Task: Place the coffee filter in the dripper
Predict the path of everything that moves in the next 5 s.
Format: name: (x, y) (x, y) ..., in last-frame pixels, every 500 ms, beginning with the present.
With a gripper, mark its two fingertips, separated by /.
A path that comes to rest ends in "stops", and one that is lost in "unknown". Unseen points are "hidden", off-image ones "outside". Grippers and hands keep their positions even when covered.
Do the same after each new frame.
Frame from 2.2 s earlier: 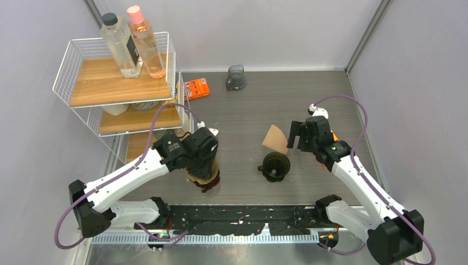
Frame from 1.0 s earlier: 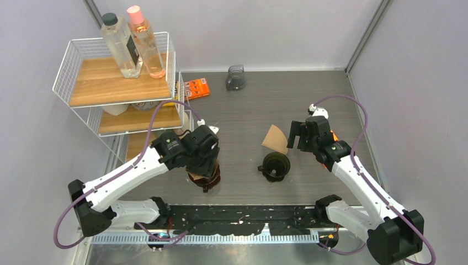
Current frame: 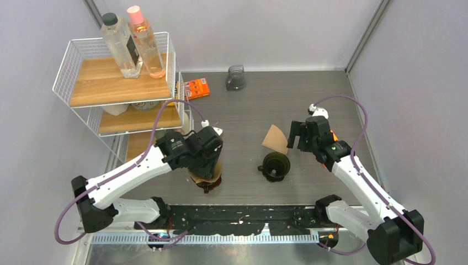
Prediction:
robot's left gripper: (205, 172)/(212, 175) (202, 164)/(214, 168) (186, 147)/(208, 155) (199, 127)/(222, 139) (218, 90)/(240, 100) (225, 95)/(244, 103) (227, 101)/(245, 109) (225, 73)/(244, 79) (228, 86)/(246, 90) (230, 88)/(248, 92) (231, 89)/(248, 93)
robot's right gripper: (289, 140)/(311, 143) (290, 140)/(311, 143) (292, 139)/(313, 142) (294, 139)/(315, 142) (293, 139)/(315, 142) (291, 139)/(312, 142) (280, 150)/(300, 150) (278, 145)/(297, 147) (268, 90)/(287, 97) (246, 57)/(262, 67) (237, 68)/(250, 77)

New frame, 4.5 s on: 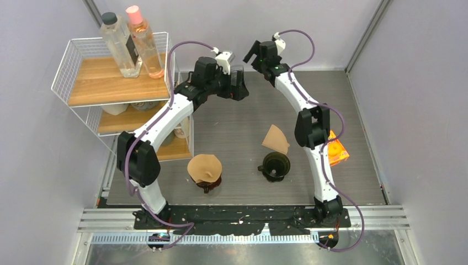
clear glass carafe: (235, 78) (235, 78) (236, 78) (241, 80) (249, 99) (248, 129) (246, 132) stops
dark green coffee dripper: (275, 166) (275, 166) (275, 166) (275, 166) (275, 166) (275, 166) (275, 166) (275, 166) (275, 166) (275, 166) (269, 154)
robot's left gripper: (230, 88)/(248, 92) (231, 89)/(248, 93) (231, 91)/(248, 95) (231, 94)/(249, 99) (237, 98)/(254, 105) (233, 117)/(250, 128) (228, 122)/(245, 132) (228, 125)/(245, 136) (233, 129)/(248, 141) (237, 133)/(252, 145) (240, 135)/(254, 148)
robot's right gripper: (244, 58)/(260, 67) (237, 69)/(250, 77) (242, 72)/(247, 76) (248, 78)/(249, 79) (259, 94)/(260, 94) (254, 120)/(256, 120) (247, 124)/(255, 122) (260, 118)/(280, 117) (277, 156)/(296, 156) (280, 167)/(284, 167) (280, 152)/(282, 152)

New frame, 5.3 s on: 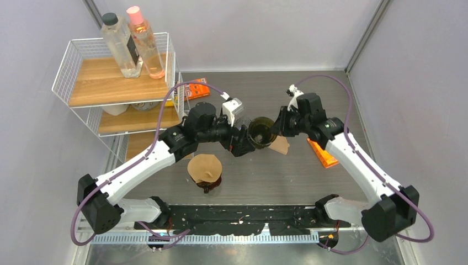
brown paper coffee filter: (276, 140) (276, 140) (276, 140) (276, 140) (276, 140) (276, 140) (276, 140) (276, 140) (276, 139) (277, 138) (282, 130)
dark green coffee dripper: (261, 132) (248, 111) (245, 115) stops
robot's left gripper: (242, 134)/(255, 148) (240, 133)/(254, 146) (239, 132)/(253, 145) (239, 132)/(253, 144) (239, 132)/(253, 145) (239, 132)/(253, 145) (238, 131)/(253, 144) (235, 129)/(251, 141) stops
robot's right gripper: (270, 131)/(272, 131) (256, 110)/(258, 110) (253, 114)/(255, 114) (253, 115)/(255, 115) (248, 114)/(256, 115) (253, 104)/(273, 106) (280, 132)/(301, 135) (277, 141)/(295, 144) (277, 142)/(290, 144) (280, 142)/(285, 143) (282, 131)/(284, 132)

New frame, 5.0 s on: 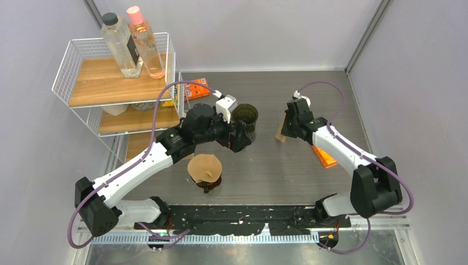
brown paper coffee filter: (282, 129) (277, 127) (266, 132) (264, 128) (264, 128) (264, 131) (262, 139) stops
robot's left gripper: (235, 130)/(251, 141) (237, 129)/(253, 141) (245, 132)/(259, 143) (258, 137)/(262, 141) (261, 137)/(264, 140) (262, 138)/(262, 139) (257, 146)/(257, 147) stops
robot's right gripper: (282, 131)/(285, 132) (279, 134)/(281, 133) (270, 139)/(271, 137) (266, 136)/(267, 134) (266, 135)/(267, 134) (264, 138)/(272, 129) (279, 135)/(295, 128) (276, 146)/(291, 136) (271, 151)/(284, 139) (277, 146)/(293, 138) (276, 148)/(292, 138)

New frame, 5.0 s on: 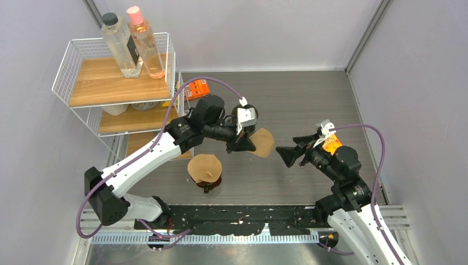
brown paper coffee filter: (261, 143) (262, 145) (261, 146) (264, 142) (265, 140) (264, 139) (265, 143) (266, 147) stops
robot's left gripper: (256, 149)/(256, 149) (257, 151)/(257, 151) (258, 150)/(258, 151) (261, 146)/(261, 146) (261, 147)/(261, 147) (261, 145)/(261, 145) (261, 145)/(261, 145) (261, 152)/(261, 152) (262, 155)/(262, 156) stops
robot's right gripper: (276, 147)/(292, 138) (273, 147)/(288, 137) (272, 152)/(285, 140) (272, 152)/(285, 140) (274, 149)/(288, 138) (274, 149)/(287, 139) (274, 151)/(287, 141) (270, 147)/(282, 137) (265, 152)/(271, 140) (266, 153)/(268, 146) (266, 153)/(267, 151)

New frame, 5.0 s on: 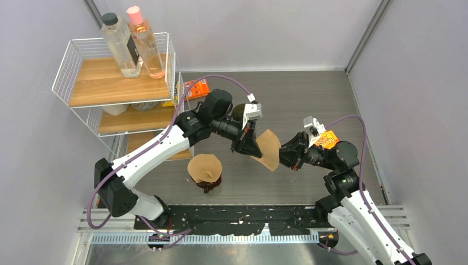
brown paper coffee filter: (268, 149) (268, 144) (271, 135) (272, 134) (273, 133) (272, 133) (272, 133) (269, 130) stops
robot's left gripper: (262, 155)/(262, 156) (259, 141)/(262, 155) (250, 114)/(269, 125) (254, 117)/(275, 125) (254, 119)/(276, 127) (248, 119)/(271, 126) (243, 118)/(266, 126) (253, 119)/(269, 123) (261, 120)/(264, 120) (259, 120)/(261, 121) (258, 122)/(260, 123)
robot's right gripper: (266, 153)/(266, 152) (268, 146)/(269, 146) (271, 139)/(271, 139) (273, 135)/(274, 134) (271, 133)/(271, 133) (273, 132)/(273, 131) (274, 130)/(275, 130) (270, 127)/(271, 127) (270, 125)/(271, 125) (278, 125)/(279, 126) (276, 127)/(277, 127)

